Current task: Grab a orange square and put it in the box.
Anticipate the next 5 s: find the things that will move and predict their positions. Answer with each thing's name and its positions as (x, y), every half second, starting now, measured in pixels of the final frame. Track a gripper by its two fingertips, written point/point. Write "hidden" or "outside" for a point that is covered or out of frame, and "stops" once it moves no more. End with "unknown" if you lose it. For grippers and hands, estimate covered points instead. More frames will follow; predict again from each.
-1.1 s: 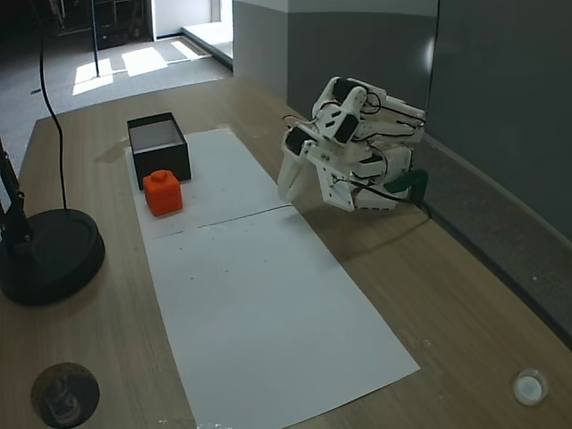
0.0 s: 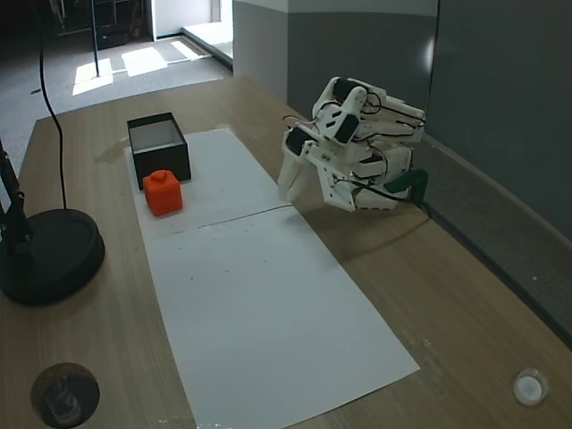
orange cube: (163, 193) (163, 193) (163, 193) (163, 193) (163, 193) (163, 193) (161, 166) (157, 121) (154, 76) (154, 95) hidden
white robot gripper: (282, 198)/(289, 202) (278, 197)/(284, 201) (249, 157)/(263, 174) (203, 113)/(231, 145) (173, 145)/(208, 165) (143, 177)/(185, 185) (132, 165)/(173, 168) (135, 124)/(168, 127) (137, 82)/(163, 85) (139, 109)/(163, 111) (142, 134)/(167, 134)

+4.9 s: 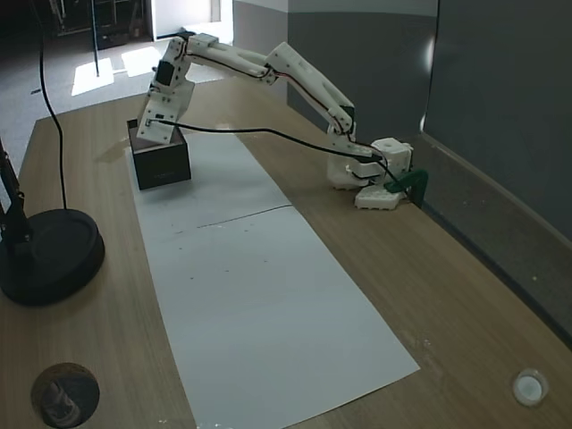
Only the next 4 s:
white robot gripper: (142, 131)/(166, 132) (144, 142)/(169, 143) (139, 126)/(164, 127) (134, 61)/(155, 66) (180, 69)/(192, 74) (219, 79)/(223, 82) (228, 92)/(231, 97) (237, 106)/(239, 111) (242, 114)/(244, 120)

